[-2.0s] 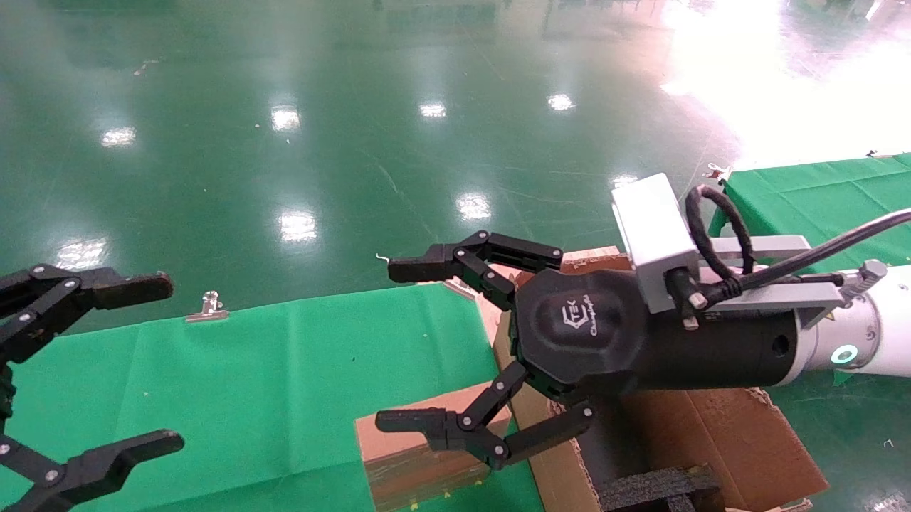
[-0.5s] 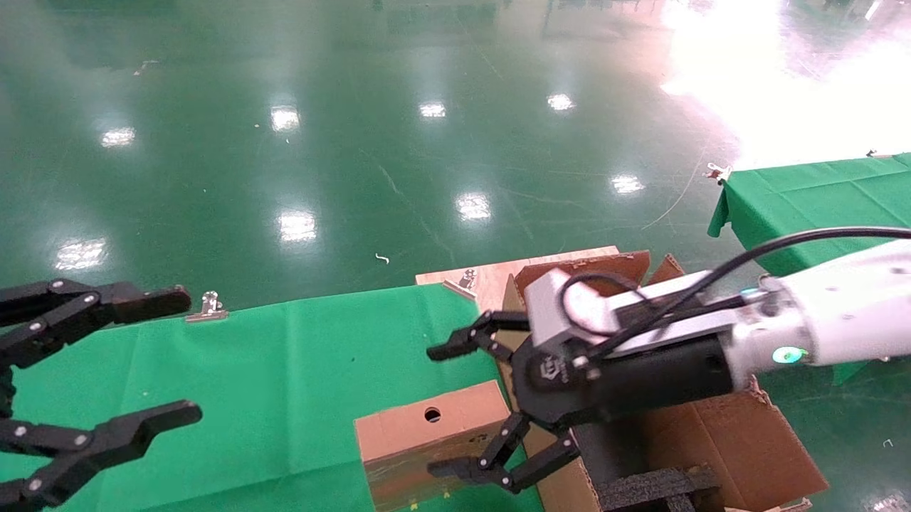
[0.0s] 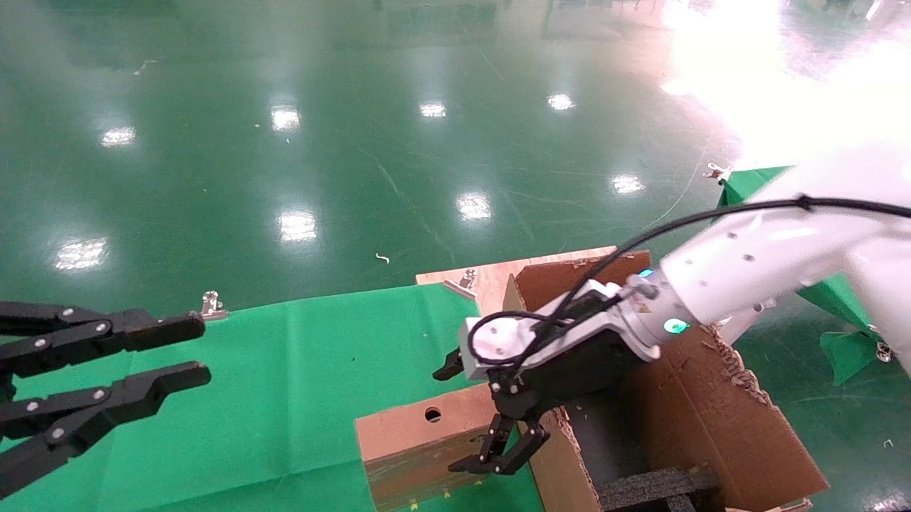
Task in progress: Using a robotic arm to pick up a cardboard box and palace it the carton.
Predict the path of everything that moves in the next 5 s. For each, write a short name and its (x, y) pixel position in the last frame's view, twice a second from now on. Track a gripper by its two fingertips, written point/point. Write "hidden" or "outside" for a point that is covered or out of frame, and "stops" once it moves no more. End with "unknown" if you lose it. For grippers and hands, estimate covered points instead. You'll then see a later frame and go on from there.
small cardboard box with hole: (434, 445) (434, 445) (434, 445) (434, 445) (434, 449) (423, 347) (468, 254) (536, 251) (609, 301) (682, 351) (701, 346)
robot's left gripper: (96, 402)/(91, 341) (100, 377)/(99, 361) (100, 377)/(99, 361) (96, 400)/(91, 342) (79, 436)/(72, 320) (65, 455)/(58, 311) stops
robot's right gripper: (453, 460)/(440, 386) (474, 449)/(451, 387) (478, 450)/(452, 390) (474, 448)/(451, 396) (466, 439)/(453, 409) (453, 363)/(447, 343) (486, 222)/(483, 201) (630, 230)/(629, 210) (723, 314)/(724, 294) (723, 328)/(726, 311) (738, 319)/(749, 309)

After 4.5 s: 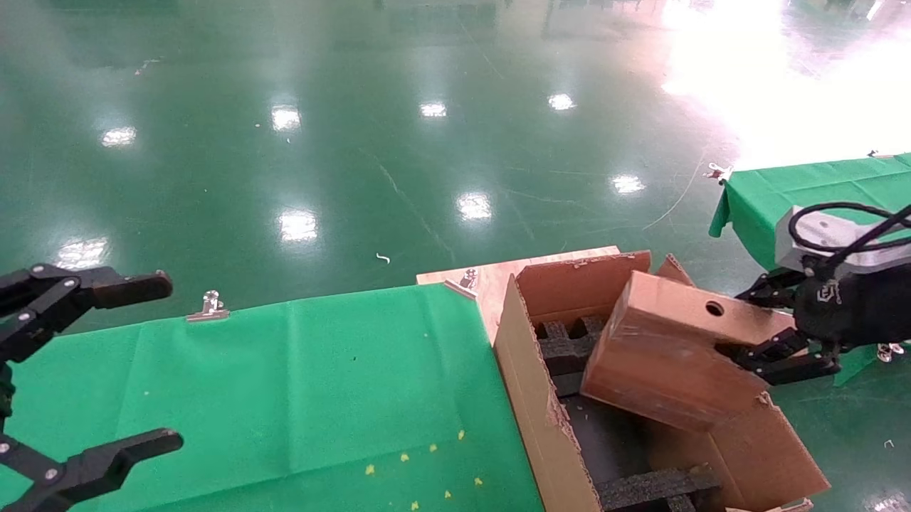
small cardboard box with hole: (682, 351) (701, 346) (719, 341) (722, 342) (708, 368) (711, 368) (709, 368) (696, 364) (687, 366) (680, 381) (676, 392)
robot's right gripper: (723, 328)/(726, 311) (738, 319)/(749, 309) (742, 328)/(755, 322) (742, 326)/(756, 322) (723, 350)/(737, 347) (726, 350)/(740, 347) (725, 350)/(739, 347) (714, 345)/(726, 341) (702, 347)/(715, 344) (693, 370)/(705, 367) (685, 394)/(697, 391)

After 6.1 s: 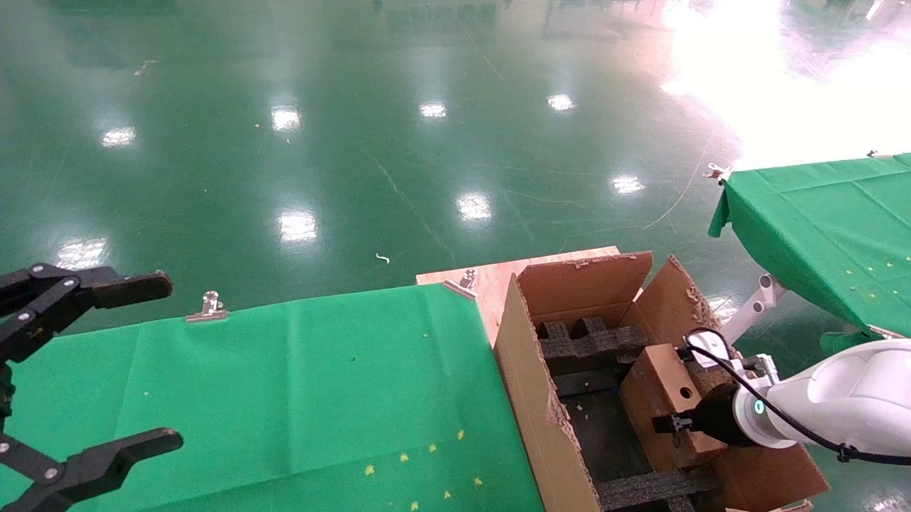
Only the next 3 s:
small cardboard box with hole: (669, 412) (654, 418) stops
robot's right gripper: (678, 415)/(691, 412) (675, 407)/(701, 401) (634, 314)/(677, 307) (543, 208)/(589, 216) (502, 207)/(548, 215) (442, 256)/(485, 241) (393, 310)/(427, 265)

